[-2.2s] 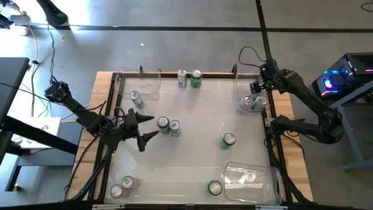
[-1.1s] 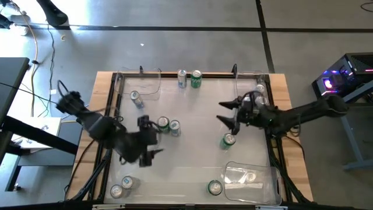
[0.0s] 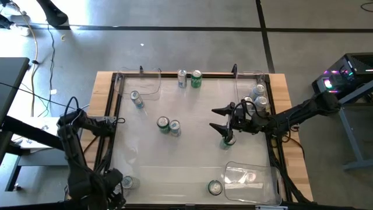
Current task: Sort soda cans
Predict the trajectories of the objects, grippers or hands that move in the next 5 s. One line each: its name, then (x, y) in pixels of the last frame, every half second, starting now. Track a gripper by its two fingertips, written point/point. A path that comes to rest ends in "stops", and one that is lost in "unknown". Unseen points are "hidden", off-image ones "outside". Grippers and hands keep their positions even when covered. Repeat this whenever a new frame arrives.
silver and blue soda can: (119, 191) (119, 191) (119, 191) hidden (170, 176) (182, 152) hidden hidden (186, 153) (188, 151) (190, 149)
robot's left gripper: (107, 187)/(118, 198) (108, 185)/(120, 196) (114, 187)/(123, 197) (111, 201)/outside (159, 168)/(164, 179) (173, 147)/(179, 157) (178, 147)/(182, 159) (181, 146)/(184, 159) (170, 137)/(174, 151) (176, 151)/(179, 166) (182, 150)/(184, 164)
robot's right gripper: (209, 124)/(211, 111) (209, 124)/(211, 111) (209, 124)/(211, 112) (209, 127)/(211, 114) (213, 133)/(214, 120) (220, 131)/(224, 119) (220, 129)/(225, 118) (218, 135)/(222, 122) (201, 154)/(201, 138) (190, 165)/(189, 150) (190, 156)/(191, 142)

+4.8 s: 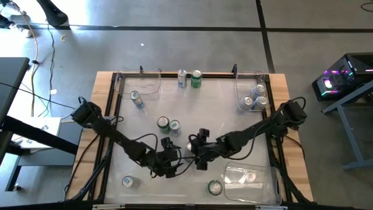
silver and blue soda can: (190, 149) hidden hidden hidden (214, 167) (215, 167) (215, 167) (216, 167) (216, 169) (216, 169) (209, 167)
robot's right gripper: (190, 157)/(191, 142) (192, 162)/(193, 148) (201, 169)/(202, 154) (204, 160)/(209, 147) (209, 160)/(220, 152) (209, 160)/(219, 154) (206, 158)/(217, 151) (199, 165)/(207, 155) (204, 165)/(212, 155) (213, 168)/(220, 157) (197, 159)/(204, 147)

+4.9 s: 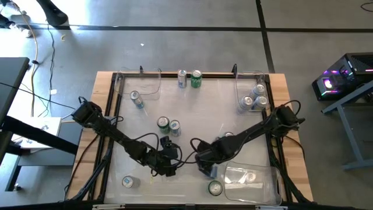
silver and blue soda can: (212, 167) (198, 166) (189, 164) (184, 161) (183, 159) (183, 157) (185, 156) stops
robot's left gripper: (180, 147)/(183, 161) (174, 152)/(177, 165) (176, 160)/(177, 169) (177, 159)/(178, 166) (175, 160)/(178, 166) (174, 158)/(177, 164) (177, 153)/(180, 160) stops
robot's right gripper: (204, 162)/(211, 151) (199, 163)/(206, 151) (195, 170)/(200, 159) (188, 164)/(193, 157) (188, 161)/(193, 155) (185, 157)/(190, 151) (183, 154)/(188, 149) (186, 156)/(191, 149) (183, 155)/(189, 148) (182, 156)/(187, 149) (182, 158)/(186, 150)

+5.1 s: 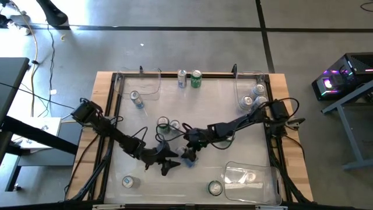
silver and blue soda can: (186, 156) (184, 156) (171, 158) (158, 161) (155, 165) (154, 168) (158, 165) (164, 163) (170, 159) stops
robot's left gripper: (180, 154)/(182, 162) (183, 152)/(184, 161) (167, 146)/(167, 157) (158, 156)/(158, 167) (142, 157)/(143, 167) (154, 152)/(156, 163) (144, 153)/(146, 164) (149, 155)/(152, 165) (160, 156)/(164, 166) (167, 154)/(170, 164) (161, 154)/(165, 164)
robot's right gripper: (182, 158)/(186, 150) (182, 160)/(185, 149) (175, 156)/(177, 143) (177, 157)/(178, 145) (177, 154)/(178, 142) (175, 161)/(174, 148) (174, 162)/(173, 149) (175, 161)/(176, 150) (179, 161)/(182, 150) (177, 160)/(181, 150) (177, 158)/(181, 149)

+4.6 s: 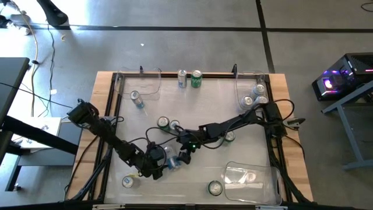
silver and blue soda can: (172, 158) (171, 158) (171, 157) (172, 157) (173, 156) (174, 156) (174, 159) (177, 155) (181, 152) (184, 149) (188, 146)
robot's left gripper: (166, 155)/(169, 165) (160, 154)/(164, 164) (161, 151)/(165, 161) (164, 150)/(168, 160) (167, 147)/(171, 157) (168, 147)/(172, 157) (165, 152)/(169, 161) (161, 150)/(165, 160) (160, 153)/(163, 164) (162, 151)/(166, 161) (165, 151)/(169, 162)
robot's right gripper: (177, 159)/(181, 150) (177, 158)/(181, 149) (173, 159)/(178, 152) (170, 159)/(175, 153) (171, 158)/(177, 152) (171, 158)/(176, 153) (173, 162)/(178, 154) (176, 159)/(180, 148) (176, 158)/(178, 145) (179, 156)/(183, 143) (188, 152)/(191, 139)

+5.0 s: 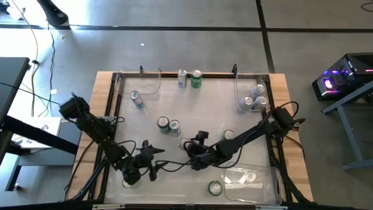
silver and blue soda can: (188, 146) (186, 148) (185, 150) (181, 150) (180, 150) stops
robot's left gripper: (165, 151)/(169, 162) (165, 152)/(168, 163) (170, 150)/(172, 162) (166, 150)/(168, 163) (166, 149)/(166, 162) (167, 143)/(167, 156) (174, 138)/(172, 154) (179, 144)/(174, 159) stops
robot's right gripper: (188, 152)/(191, 139) (188, 153)/(190, 141) (182, 156)/(182, 143) (179, 156)/(178, 143) (179, 157)/(178, 144) (179, 157)/(178, 144) (178, 155)/(178, 143) (179, 156)/(178, 143) stops

